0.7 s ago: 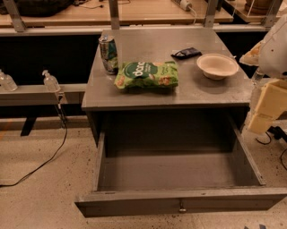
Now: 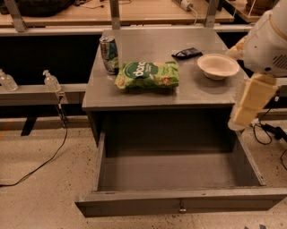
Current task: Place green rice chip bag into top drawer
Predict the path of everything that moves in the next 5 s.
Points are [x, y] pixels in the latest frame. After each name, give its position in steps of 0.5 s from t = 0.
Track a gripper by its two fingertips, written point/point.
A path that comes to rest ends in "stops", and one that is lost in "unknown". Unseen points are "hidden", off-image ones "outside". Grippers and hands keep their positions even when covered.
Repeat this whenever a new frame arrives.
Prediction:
robot gripper with yellow fingers: [226, 53]/[234, 127] [220, 51]/[226, 123] [214, 48]/[218, 119] [198, 59]/[200, 107] [181, 71]/[183, 96] [169, 70]/[170, 88] [164, 62]/[168, 93] [162, 52]/[170, 99] [161, 51]/[170, 101] [160, 60]/[167, 96] [159, 69]/[164, 86]

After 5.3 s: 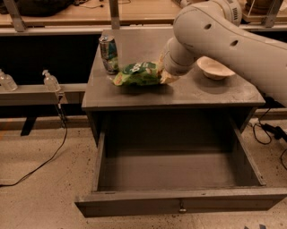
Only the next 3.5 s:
green rice chip bag: [143, 74] [151, 83] [163, 96] [170, 122] [172, 133] [173, 141] [178, 151] [185, 167]
robot gripper with yellow fingers: [158, 72]/[162, 82] [167, 72]/[171, 83] [182, 79]/[186, 93] [192, 105]/[196, 120] [193, 119]/[196, 133] [193, 130]/[196, 142] [196, 141]/[197, 153] [211, 109]/[206, 158]

